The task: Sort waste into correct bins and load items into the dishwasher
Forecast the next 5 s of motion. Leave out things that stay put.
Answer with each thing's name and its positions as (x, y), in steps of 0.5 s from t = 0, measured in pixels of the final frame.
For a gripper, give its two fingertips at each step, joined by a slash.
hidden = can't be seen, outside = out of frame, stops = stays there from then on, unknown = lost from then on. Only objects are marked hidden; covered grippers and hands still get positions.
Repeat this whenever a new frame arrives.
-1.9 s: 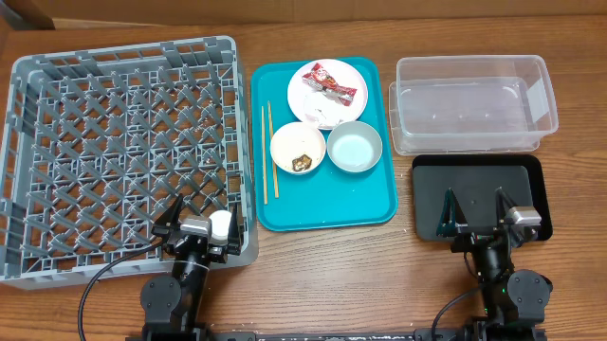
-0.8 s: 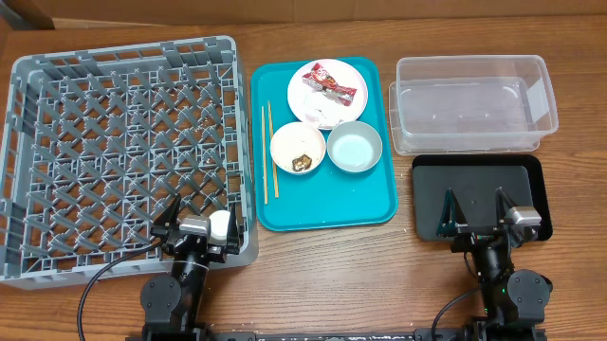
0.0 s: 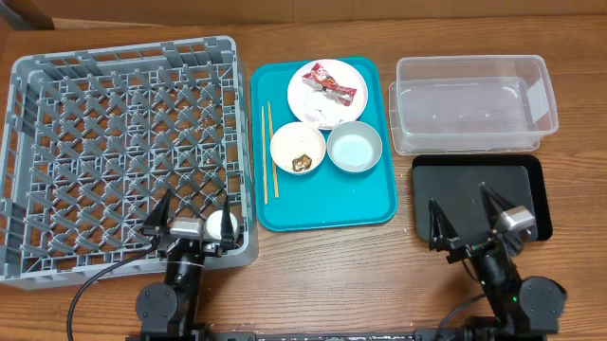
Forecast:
red snack wrapper: (329, 84) (329, 84) (329, 84) (329, 84) (329, 84) hidden (347, 83) (440, 55) (479, 81) (477, 100) (471, 116)
crumpled white napkin: (322, 106) (322, 106) (322, 106) (322, 106) (322, 106) hidden hidden hidden (469, 72) (459, 92) (455, 104)
robot's left gripper: (169, 191)/(224, 196) (140, 177)/(203, 178) (131, 119)/(195, 120) (176, 104)/(226, 105) (187, 101)/(234, 102) (184, 103)/(231, 103) (180, 97)/(228, 97) stops
robot's right gripper: (432, 199)/(481, 183) (442, 174)/(496, 154) (415, 82)/(464, 61) (319, 60)/(356, 40) (302, 101)/(334, 77) (311, 116)/(335, 96) (325, 99)/(326, 99) (437, 32)/(438, 32) (472, 59)/(472, 59) (473, 87)/(473, 87) (472, 75)/(483, 90)

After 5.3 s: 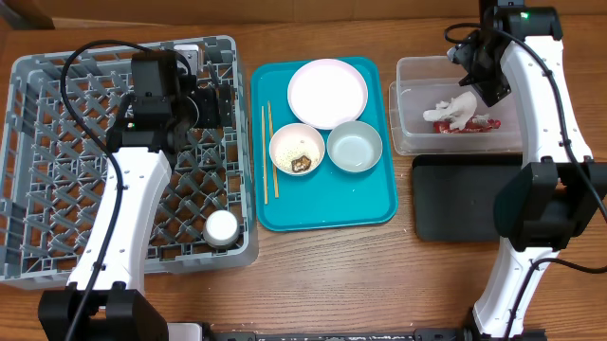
pale pink bowl: (297, 149) (297, 149) (297, 149) (297, 149) (297, 149) (298, 149) (303, 152) (307, 154) (312, 143) (339, 123) (406, 134)
brown food scrap: (301, 164) (301, 164) (301, 164) (301, 164) (301, 164) (302, 164) (306, 167) (311, 169) (318, 157) (344, 138) (409, 148)
white rice: (297, 153) (297, 153) (297, 153) (297, 153) (297, 153) (298, 154) (303, 157) (307, 160) (313, 148) (340, 130) (406, 139)
robot's left gripper: (179, 97)/(227, 96) (183, 101)/(230, 98) (185, 109)/(232, 106) (166, 118)/(211, 105) (141, 125)/(183, 105) (138, 128)/(181, 108) (136, 132)/(179, 111) (131, 133)/(175, 112) stops
robot's right gripper: (458, 64)/(486, 93) (387, 71)/(426, 86) (317, 121)/(344, 125) (264, 124)/(291, 126) (263, 136)/(289, 136) (268, 143)/(286, 143) (276, 163)/(286, 161) (286, 161)/(286, 161) (282, 139)/(282, 139) (304, 120)/(305, 120) (381, 130)/(381, 130)

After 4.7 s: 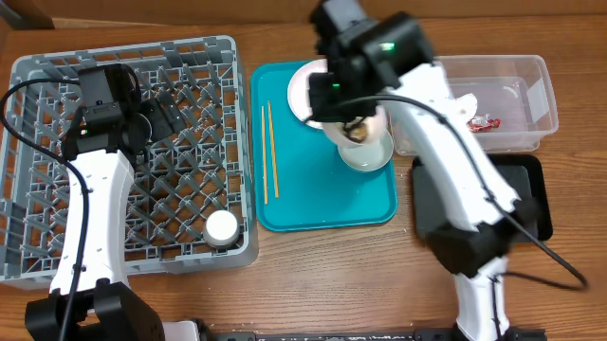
pale pink bowl: (354, 117) (428, 145) (450, 172) (456, 186) (464, 189) (466, 188) (473, 177) (478, 168) (477, 168) (466, 161) (371, 159)
brown food scrap: (358, 132) (432, 159) (454, 183) hidden hidden (494, 229) (494, 229) (494, 229) (494, 229) (494, 229) hidden
white rice: (355, 123) (429, 151) (457, 180) (470, 203) (470, 217) (469, 217) (471, 214) stops
robot's right gripper: (326, 115)/(326, 115) (400, 133)/(400, 133) (436, 160)/(436, 160) (454, 175)/(454, 175) (466, 179)/(466, 179) (469, 177)/(469, 177) (477, 173)/(477, 173) (485, 161)/(485, 161) (489, 157)/(488, 157) (480, 151)/(479, 151) (357, 138)/(357, 138)

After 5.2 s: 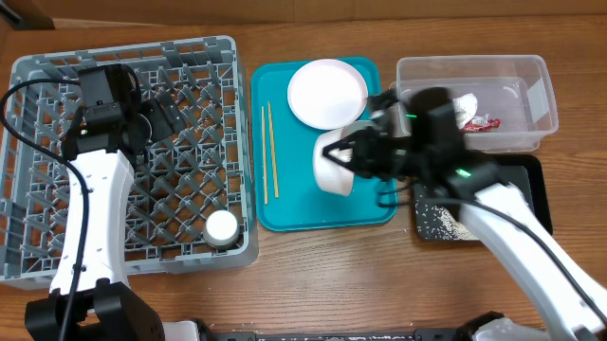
pale pink bowl: (334, 163) (326, 172) (323, 178) (322, 180) (322, 180) (322, 180) (321, 182) (314, 192) stops
light grey bowl: (365, 146) hidden (365, 146) (365, 145) (364, 141) (364, 141) (360, 142) (342, 146) stops
robot's left gripper: (128, 134)/(172, 113) (128, 134)/(172, 113) (128, 134)/(172, 113) (128, 134)/(172, 113) (128, 134)/(172, 113) (128, 134)/(172, 113) (128, 134)/(172, 113) (128, 134)/(172, 113) (148, 130)/(188, 107) (228, 76)/(274, 68) (311, 112)/(353, 118)
robot's right gripper: (324, 153)/(324, 153) (297, 167)/(297, 167) (297, 179)/(307, 179) (296, 141)/(307, 141) (328, 131)/(342, 131) (331, 136)/(348, 135) (327, 148)/(340, 147) (314, 154)/(326, 152) (331, 131)/(344, 130) (410, 96)/(425, 99) (424, 93)/(440, 97)

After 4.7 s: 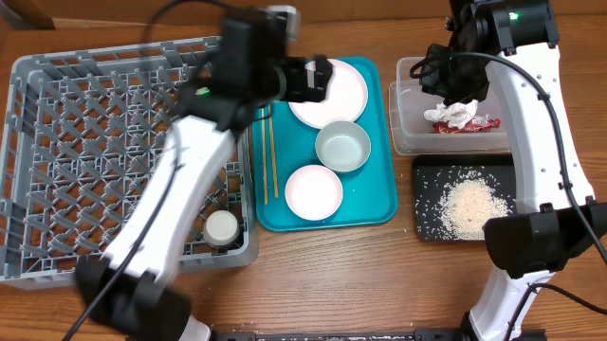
light grey bowl: (342, 146) (342, 146) (345, 147) (338, 135) (323, 114) hidden hidden (193, 58) (209, 67) (219, 68) (219, 67)
robot's left gripper: (287, 69)/(334, 71) (311, 124)/(346, 131) (316, 142)/(332, 145) (318, 143)/(319, 143) (225, 55)/(225, 55) (153, 39)/(153, 39) (164, 51)/(164, 51) (190, 59)/(190, 59) (223, 82)/(232, 85) (246, 69)/(289, 82) (275, 126)/(316, 135)

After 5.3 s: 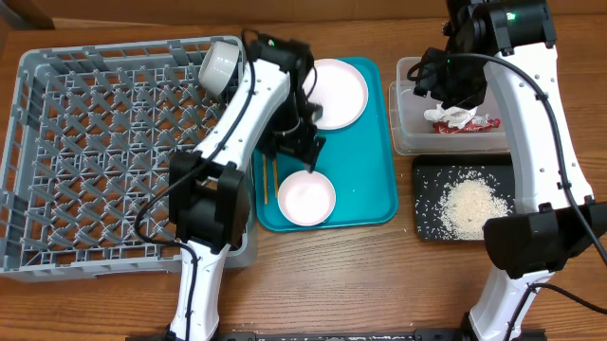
pale pink bowl: (306, 198) (312, 188) (282, 164) (192, 117) (165, 86) (184, 99) (198, 113) hidden hidden (216, 128) (216, 128)
robot's left gripper: (277, 160)/(312, 171) (295, 169)/(302, 173) (296, 158)/(297, 158) (151, 137)/(151, 137) (146, 117)/(146, 117) (177, 114)/(177, 114) (179, 128)/(186, 127) (179, 127)/(213, 127) (231, 89)/(279, 92) (286, 86)/(317, 79) (290, 114)/(312, 105)

